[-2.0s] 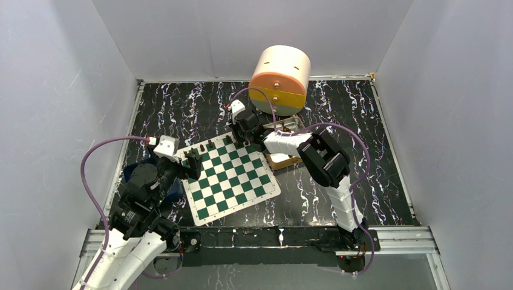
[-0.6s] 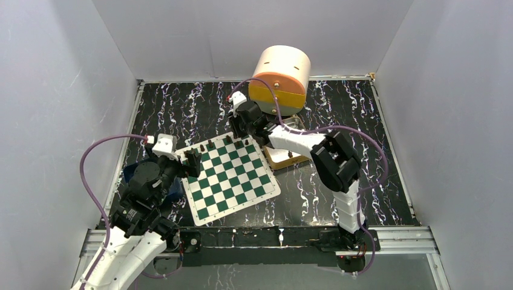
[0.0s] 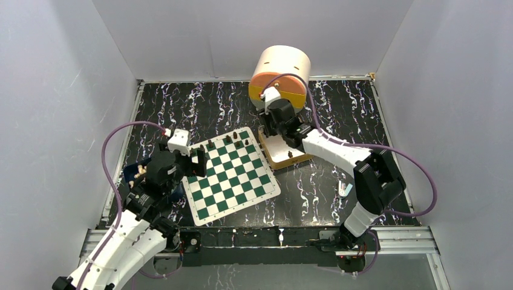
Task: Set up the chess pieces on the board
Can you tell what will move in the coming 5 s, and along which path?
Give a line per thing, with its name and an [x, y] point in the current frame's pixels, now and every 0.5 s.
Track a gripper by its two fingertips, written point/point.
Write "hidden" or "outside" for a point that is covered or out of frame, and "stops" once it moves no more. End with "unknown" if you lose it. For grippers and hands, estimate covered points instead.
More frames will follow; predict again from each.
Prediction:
dark chess piece: hidden [293, 139] hidden hidden [293, 139] [282, 136] [269, 134] hidden hidden hidden hidden
robot's right gripper: [266, 124]/[271, 122] [290, 129]/[296, 128] [291, 135]/[297, 135] [293, 137]/[297, 137] [294, 137]/[297, 136] [294, 132]/[297, 132] [272, 122]/[275, 121] [245, 131]/[248, 130] stops

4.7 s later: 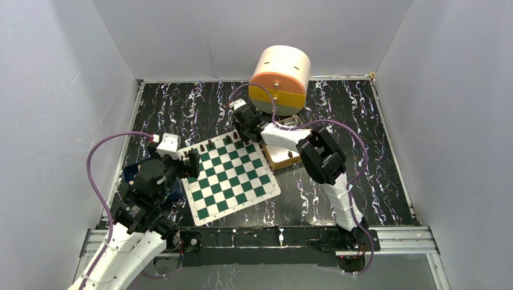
robot's left gripper: [174, 149]/[199, 154] [174, 149]/[199, 154] [174, 149]/[199, 154] [175, 149]/[200, 154] [175, 149]/[200, 154] [175, 149]/[200, 154] [175, 149]/[200, 154] [176, 149]/[200, 154] [181, 150]/[204, 156] [204, 153]/[221, 158] [230, 153]/[236, 171]
robot's right gripper: [243, 135]/[245, 134] [243, 136]/[247, 133] [241, 133]/[247, 131] [250, 130]/[256, 127] [284, 132]/[290, 130] [289, 135]/[295, 133] [289, 138]/[294, 137] [290, 137]/[292, 137] [293, 136]/[295, 135] [282, 136]/[284, 135] [259, 149]/[260, 148]

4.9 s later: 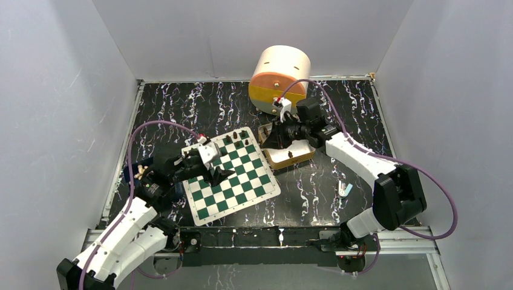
dark chess pawn: [261, 146] [249, 158] [243, 163] [241, 160] [240, 150] [240, 144] [244, 135] [246, 130] hidden hidden [231, 147]
robot's left gripper: [228, 154]/[235, 170] [237, 148]/[239, 167] [240, 154]/[240, 169] [240, 159]/[240, 163] [239, 148]/[240, 151] [238, 146]/[240, 149] [226, 149]/[240, 166] [208, 150]/[225, 170] [188, 147]/[210, 163] [182, 147]/[206, 162] [181, 147]/[206, 162]
robot's right gripper: [262, 146]/[263, 145] [250, 161]/[251, 160] [242, 164]/[243, 163] [241, 162]/[242, 162] [241, 148]/[242, 148] [241, 144]/[242, 144] [245, 135]/[246, 135] [243, 129]/[244, 128] [229, 144]/[230, 143] stops

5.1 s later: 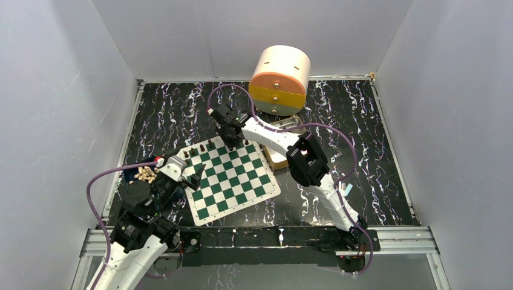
robot's left gripper: [181, 147]/[206, 162] [182, 147]/[206, 163] [182, 147]/[206, 163] [183, 148]/[206, 163] [186, 148]/[210, 162] [185, 145]/[209, 152] [182, 148]/[206, 155] stops
robot's right gripper: [231, 147]/[232, 146] [230, 147]/[233, 146] [230, 148]/[234, 146] [227, 145]/[233, 141] [236, 131]/[243, 127] [282, 128]/[289, 126] [290, 129]/[295, 127] [288, 131]/[293, 130] [290, 130]/[292, 130] [291, 128]/[293, 127] [285, 122]/[287, 122]

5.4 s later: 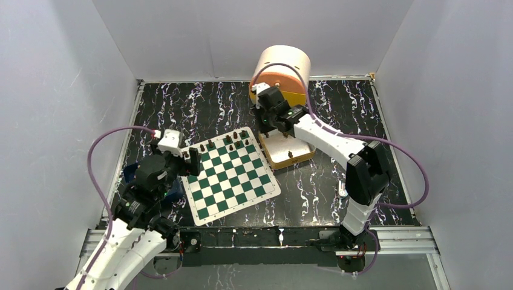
dark chess piece: [262, 133] hidden hidden hidden hidden hidden hidden hidden [224, 141] stops
robot's left gripper: [177, 148]/[201, 153] [162, 145]/[187, 147] [150, 148]/[176, 148] [146, 147]/[174, 147] [147, 147]/[174, 147] [147, 147]/[174, 147] [147, 148]/[174, 147] [159, 150]/[185, 150] [179, 150]/[203, 153] stops
robot's right gripper: [257, 128]/[259, 127] [225, 140]/[226, 139] [221, 147]/[223, 146] [223, 150]/[225, 148] [223, 150]/[225, 148] [222, 150]/[224, 148] [220, 151]/[225, 147] [219, 146]/[226, 141] [259, 131]/[264, 128] [291, 132]/[298, 132] [286, 134]/[293, 134]

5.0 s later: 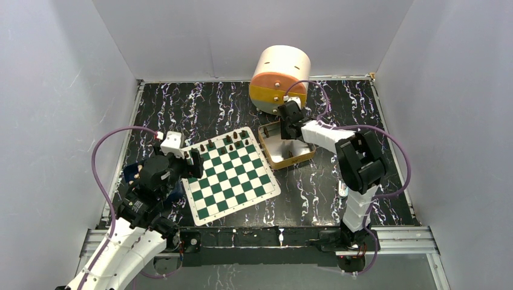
dark brown chess piece: hidden hidden hidden hidden hidden [256, 153] [247, 155] [245, 155] [245, 153] [236, 146] [220, 145]
robot's left gripper: [180, 152]/[203, 156] [180, 152]/[203, 157] [180, 152]/[203, 157] [182, 153]/[205, 158] [195, 155]/[212, 156] [223, 147]/[232, 144] [242, 149]/[247, 147] [244, 151]/[249, 149] [245, 153]/[248, 151] [239, 147]/[241, 147] [208, 137]/[211, 136]
robot's right gripper: [286, 134]/[293, 134] [283, 133]/[291, 133] [285, 134]/[289, 134] [289, 137]/[292, 136] [281, 131]/[284, 130] [254, 152]/[256, 149] [247, 161]/[247, 157] [245, 160]/[246, 156] [245, 158]/[246, 154] [244, 166]/[249, 147] [249, 163]/[259, 140]

